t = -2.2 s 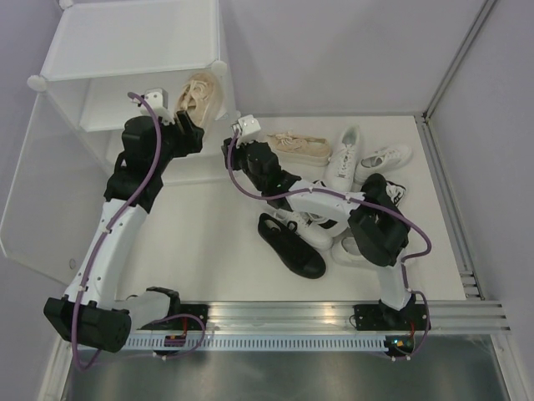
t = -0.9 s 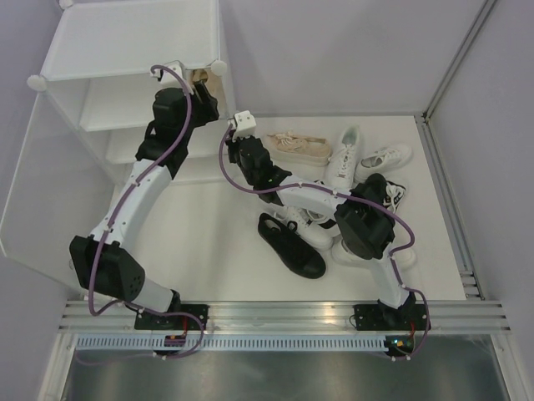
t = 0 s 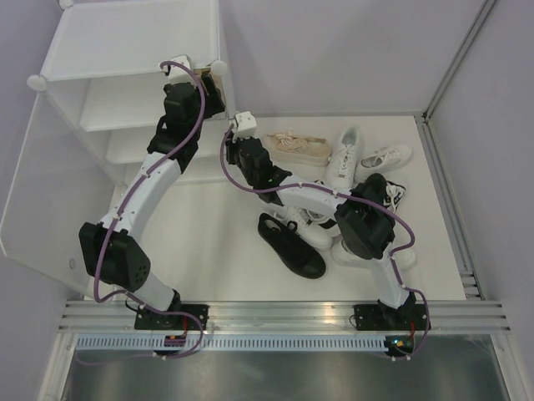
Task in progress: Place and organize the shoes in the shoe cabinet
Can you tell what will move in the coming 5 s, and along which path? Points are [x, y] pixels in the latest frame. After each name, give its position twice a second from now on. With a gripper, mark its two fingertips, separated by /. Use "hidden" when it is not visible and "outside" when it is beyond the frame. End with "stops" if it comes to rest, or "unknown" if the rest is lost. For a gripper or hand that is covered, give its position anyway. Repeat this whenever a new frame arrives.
beige sneaker: [297, 149] [297, 149] [297, 149] [296, 149] [293, 148] [289, 148] [290, 147] [294, 143] [303, 133] [284, 177] [252, 211]
robot's left gripper: [197, 97]/[220, 91] [192, 98]/[223, 92] [180, 127]/[212, 123] [187, 196]/[215, 196] [185, 200]/[214, 201] [182, 200]/[211, 200] [182, 200]/[211, 200] [182, 200]/[211, 200] [182, 200]/[211, 200] [179, 200]/[208, 199] [161, 207]/[192, 201]
robot's right gripper: [226, 139]/[232, 137] [216, 147]/[236, 140] [226, 148]/[253, 137] [292, 143]/[317, 138] [305, 147]/[323, 142] [300, 150]/[317, 143] [293, 144]/[309, 136] [294, 155]/[294, 155] [299, 139]/[299, 139] [282, 164]/[282, 164] [235, 212]/[235, 212]

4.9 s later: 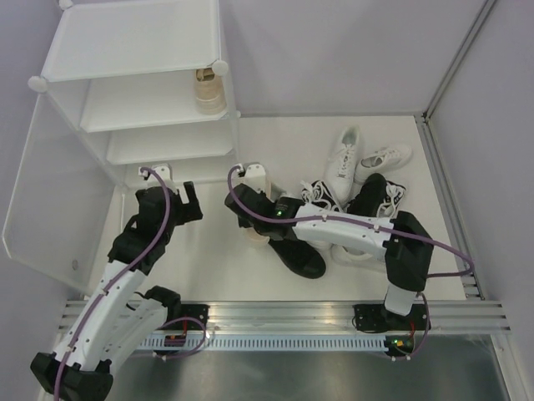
beige sneaker: [258, 207] [236, 221] [236, 221] [235, 219] [235, 219] [231, 215] [204, 181] [165, 136] [169, 101] [174, 97] [174, 95]
robot's left gripper: [166, 206]/[196, 201] [151, 215]/[181, 205] [169, 225]/[197, 214] [209, 240]/[232, 232] [217, 242]/[232, 235] [224, 244]/[224, 244] [194, 209]/[194, 209] [153, 161]/[153, 161] [149, 117]/[149, 117] [153, 104]/[158, 102] [135, 110]/[166, 96]
robot's right gripper: [246, 210]/[246, 210] [223, 223]/[223, 223] [213, 213]/[240, 210] [273, 223]/[303, 218] [287, 231]/[317, 228] [287, 232]/[316, 230] [287, 230]/[316, 228] [290, 229]/[319, 227] [293, 226]/[322, 224] [292, 228]/[321, 225] [289, 228]/[317, 223]

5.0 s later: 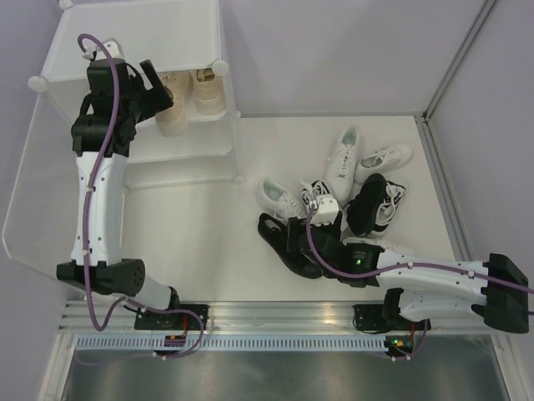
beige sneaker: [174, 95] [174, 94] [174, 94] [174, 93] [175, 88] [176, 84] [178, 84] [178, 84] [177, 83] [178, 82] [181, 81]
robot's left gripper: [136, 107]/[166, 94] [150, 142]/[180, 133] [154, 134]/[184, 128] [158, 128]/[186, 123] [162, 116]/[187, 112] [165, 107]/[190, 105] [166, 110]/[192, 108] [162, 112]/[188, 110] [160, 109]/[186, 107] [164, 102]/[189, 100] [169, 103]/[193, 103]
robot's right gripper: [289, 228]/[318, 224] [255, 179]/[283, 171] [229, 141]/[250, 135] [231, 129]/[232, 129] stops

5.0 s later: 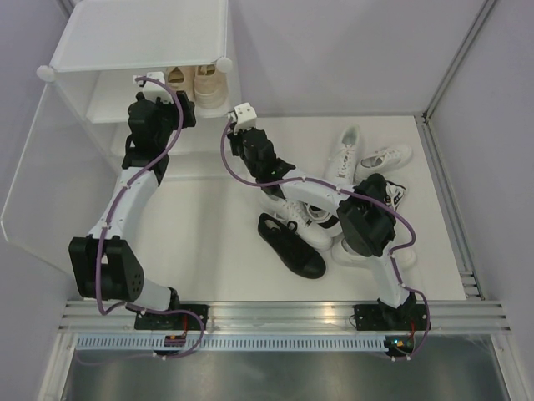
robot's left gripper: [169, 103]/[193, 103] [169, 101]/[195, 101] [163, 107]/[194, 107] [152, 134]/[184, 131] [149, 173]/[180, 167] [158, 186]/[182, 179] [163, 110]/[178, 106] [170, 96]/[183, 94] [173, 91]/[187, 88] [149, 109]/[181, 104] [173, 199]/[201, 196]
robot's right gripper: [232, 129]/[232, 129] [232, 129]/[232, 129] [223, 140]/[237, 134] [222, 149]/[246, 136] [250, 154]/[277, 145] [280, 183]/[302, 177] [262, 184]/[281, 177] [261, 188]/[279, 180] [263, 187]/[281, 180] [286, 189]/[308, 183] [343, 197]/[370, 200]

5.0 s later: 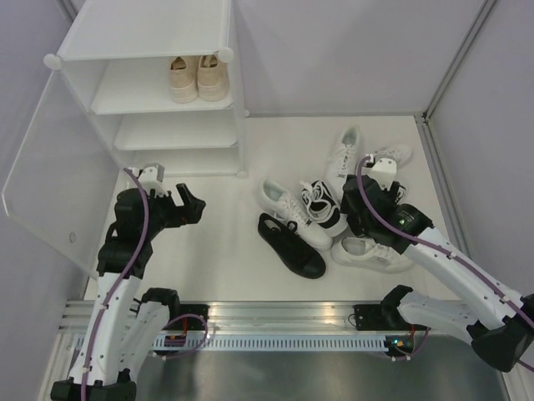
all-black sneaker: [365, 206] [365, 206] [365, 206] [365, 206] [365, 206] [364, 206] [365, 206] [370, 207] [367, 202] [307, 198] [227, 214]
robot's left gripper: [177, 205]/[203, 202] [184, 211]/[209, 209] [184, 211]/[210, 210] [184, 212]/[209, 210] [184, 212]/[210, 210] [185, 212]/[210, 210] [185, 212]/[210, 210] [184, 212]/[210, 210] [184, 212]/[210, 210] [180, 213]/[206, 209] [167, 214]/[193, 205]
robot's right gripper: [350, 198]/[377, 202] [374, 200]/[399, 208] [386, 210]/[406, 223] [384, 200]/[402, 213] [363, 199]/[383, 209] [356, 204]/[377, 212] [363, 209]/[379, 214] [378, 213]/[383, 215] [378, 211]/[378, 211] [329, 186]/[329, 186] [239, 223]/[239, 223]

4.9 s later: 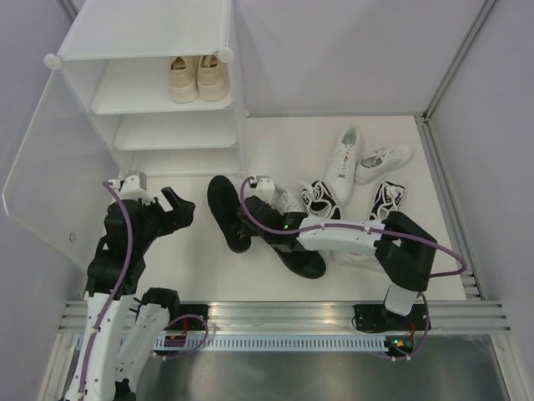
all-black sneaker: [228, 213] [225, 224] [224, 226] [224, 226] [221, 225] [185, 197] [143, 162] [127, 136] [116, 112] [119, 105] [121, 102]
robot's left gripper: [166, 212]/[193, 204] [180, 232]/[203, 220] [207, 247]/[227, 238] [217, 248]/[230, 241] [215, 250]/[215, 250] [160, 191]/[160, 191] [129, 155]/[129, 155] [102, 115]/[102, 115] [91, 93]/[91, 93] [99, 90]/[99, 90] [113, 99]/[116, 95]
robot's right gripper: [244, 219]/[244, 219] [226, 227]/[243, 227] [245, 213]/[266, 213] [263, 225]/[284, 223] [266, 224]/[287, 223] [276, 217]/[298, 216] [281, 217]/[303, 216] [282, 217]/[304, 216] [286, 219]/[308, 217] stops

